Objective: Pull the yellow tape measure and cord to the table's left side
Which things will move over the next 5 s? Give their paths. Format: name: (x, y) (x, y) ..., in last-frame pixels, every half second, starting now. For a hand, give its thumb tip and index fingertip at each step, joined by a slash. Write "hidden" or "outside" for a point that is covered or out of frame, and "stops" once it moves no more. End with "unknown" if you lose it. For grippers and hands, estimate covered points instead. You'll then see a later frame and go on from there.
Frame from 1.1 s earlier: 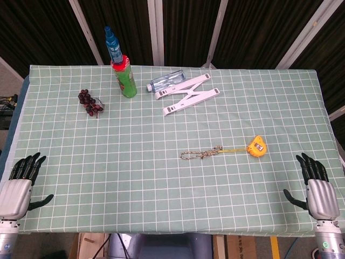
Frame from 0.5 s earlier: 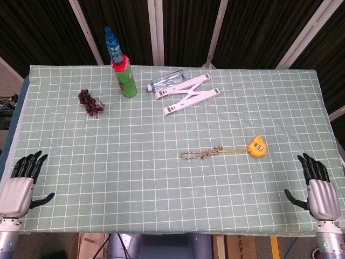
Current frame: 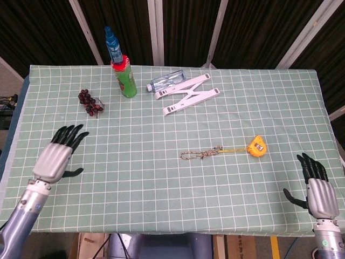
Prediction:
yellow tape measure: (256, 147) (256, 147) (256, 147) (256, 147) (256, 147) (256, 147) (256, 147) (256, 147) (244, 148) (215, 149) (148, 152)
knotted braided cord: (203, 154) (203, 154) (203, 154) (203, 154) (203, 154) (203, 154) (204, 154) (205, 152) (194, 148) (166, 142) (96, 137)
left robot hand: (83, 169)/(88, 133) (133, 146)/(140, 128) (168, 152)/(172, 141) (181, 157)/(183, 150) (185, 160)/(187, 155) (186, 161)/(188, 157) (187, 160)/(187, 157) (186, 157)/(187, 155) (175, 150)/(175, 148) (146, 141)/(147, 140) (74, 133)/(74, 131)

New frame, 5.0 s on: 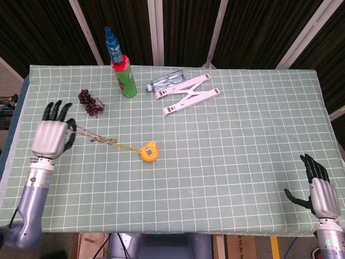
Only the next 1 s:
yellow tape measure: (148, 152) (106, 153) (98, 153)
knotted braided cord: (96, 137) (51, 143) (46, 152)
left robot hand: (74, 133)/(74, 131) (26, 135)/(26, 132) (33, 154)/(21, 122)

